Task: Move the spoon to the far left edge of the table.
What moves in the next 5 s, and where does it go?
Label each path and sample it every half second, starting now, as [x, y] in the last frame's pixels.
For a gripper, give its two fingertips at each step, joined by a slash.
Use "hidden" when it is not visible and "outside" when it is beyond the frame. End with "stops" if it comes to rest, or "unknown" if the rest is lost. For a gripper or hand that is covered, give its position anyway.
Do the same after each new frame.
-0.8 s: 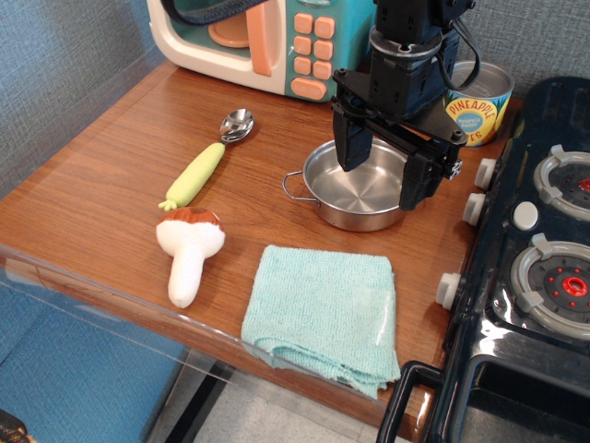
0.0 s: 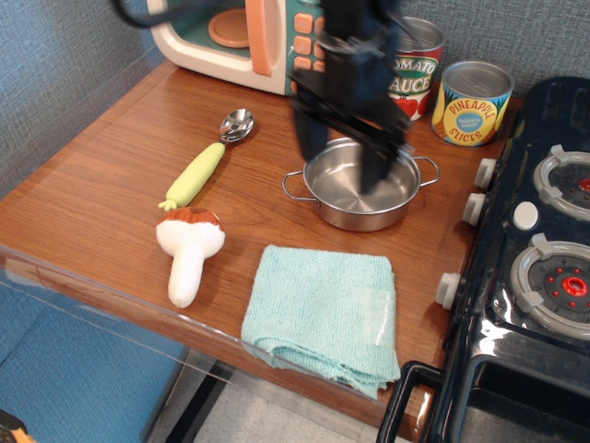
spoon with green handle: [207, 161] [207, 161] [207, 161] [207, 161] [203, 159] [195, 151] [132, 125] [68, 162] [65, 163] [69, 161] [69, 162]
black robot gripper: [311, 158]/[369, 191] [234, 166]/[293, 196] [158, 173]/[218, 201] [130, 194]/[190, 211] [144, 203]/[183, 209] [143, 189]/[172, 196] [67, 164]/[97, 176] [11, 202]/[18, 213] [2, 201]/[19, 214] [1, 182]/[33, 202] [0, 147]/[41, 174]

